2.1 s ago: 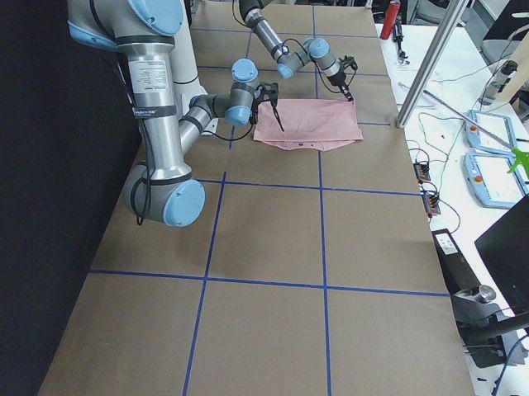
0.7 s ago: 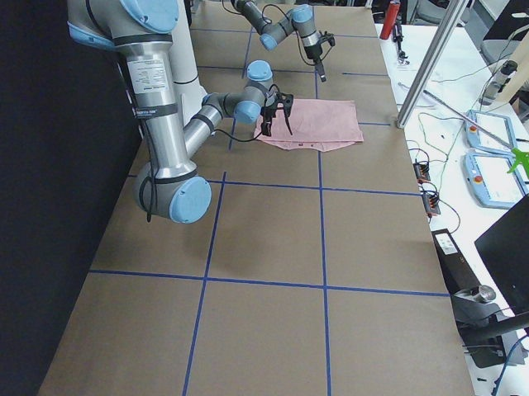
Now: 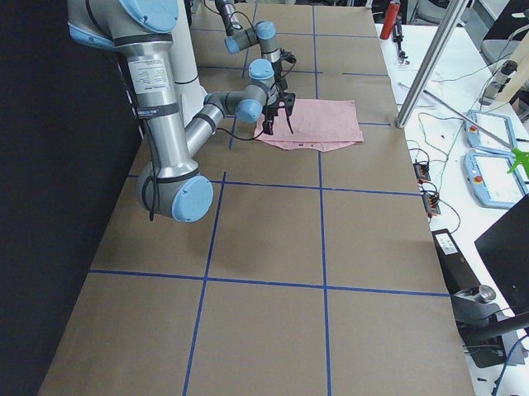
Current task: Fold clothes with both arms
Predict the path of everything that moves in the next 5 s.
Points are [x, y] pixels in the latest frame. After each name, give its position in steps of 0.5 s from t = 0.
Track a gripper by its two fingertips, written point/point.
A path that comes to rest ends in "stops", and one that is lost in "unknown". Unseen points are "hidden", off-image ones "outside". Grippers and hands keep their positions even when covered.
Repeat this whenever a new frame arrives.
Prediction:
robot's left gripper: [274, 93]/[282, 99] [262, 94]/[271, 101] [256, 96]/[264, 104] [254, 99]/[260, 105] [255, 101]/[258, 104] [256, 100]/[256, 100] stops
robot's right gripper: [276, 117]/[271, 134] [276, 116]/[271, 133] [277, 115]/[272, 133] [277, 115]/[273, 132] [278, 115]/[273, 132] [278, 115]/[273, 133] [281, 119]/[274, 135] [278, 122]/[269, 136] [270, 126]/[260, 138] [269, 131]/[259, 142] [269, 131]/[259, 142]

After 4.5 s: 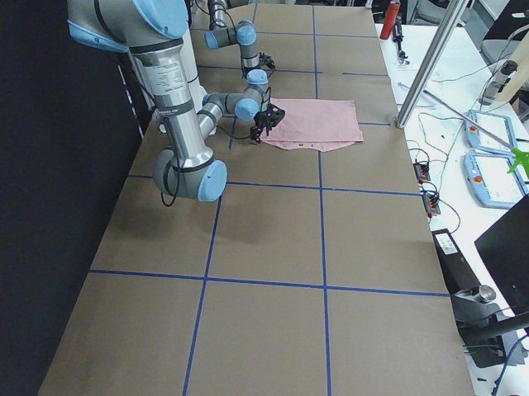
robot's left gripper: [257, 99]/[258, 99] [257, 99]/[258, 99] [257, 99]/[258, 99] [257, 99]/[258, 99] [257, 99]/[258, 99] [257, 99]/[258, 99] [257, 99]/[258, 99] [258, 99]/[258, 100] [257, 99]/[257, 100] [253, 97]/[253, 97] [241, 90]/[241, 90]
robot's right gripper: [269, 131]/[259, 143] [270, 131]/[259, 142] [270, 129]/[260, 141] [270, 130]/[259, 142] [270, 131]/[259, 143] [268, 135]/[261, 142] [268, 134]/[262, 141] [266, 135]/[265, 136] [267, 130]/[267, 130] [262, 125]/[261, 126] [248, 119]/[247, 120]

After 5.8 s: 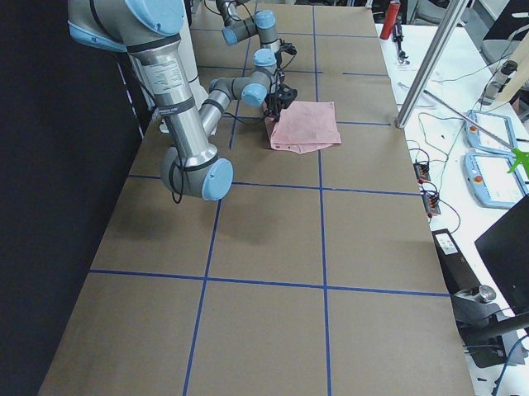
pink cloth: [303, 125] [307, 126] [313, 128] [319, 129] stops
robot's left gripper: [279, 91]/[280, 91] [298, 92]/[298, 93] [309, 94]/[310, 94] [331, 95]/[332, 95] [340, 90]/[346, 93] [341, 73]/[351, 77] [339, 32]/[345, 39] outside/[331, 5] outside outside outside
robot's right gripper: [278, 119]/[277, 119] [300, 121]/[299, 122] [319, 125]/[319, 126] [337, 134]/[335, 136] [356, 126]/[345, 139] [378, 129]/[368, 144] [394, 162]/[392, 181] [371, 212]/[378, 238] [313, 247]/[316, 278] [300, 239]/[300, 270] [297, 235]/[296, 266]

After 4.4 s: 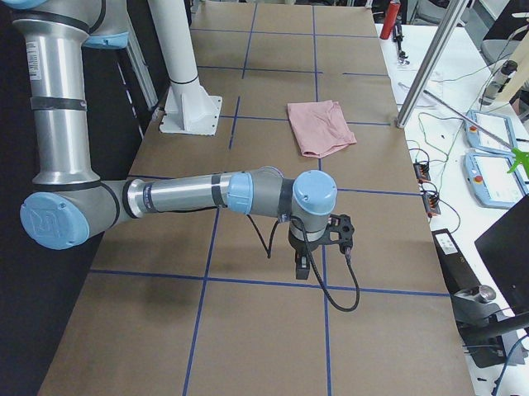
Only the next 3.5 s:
robot's left gripper: outside outside outside stops
robot's right gripper: [300, 242]/[300, 272] [297, 236]/[296, 267] [297, 234]/[297, 264] [293, 247]/[292, 278] [296, 254]/[293, 284] [297, 251]/[294, 281] [299, 248]/[296, 278] [299, 247]/[297, 277]

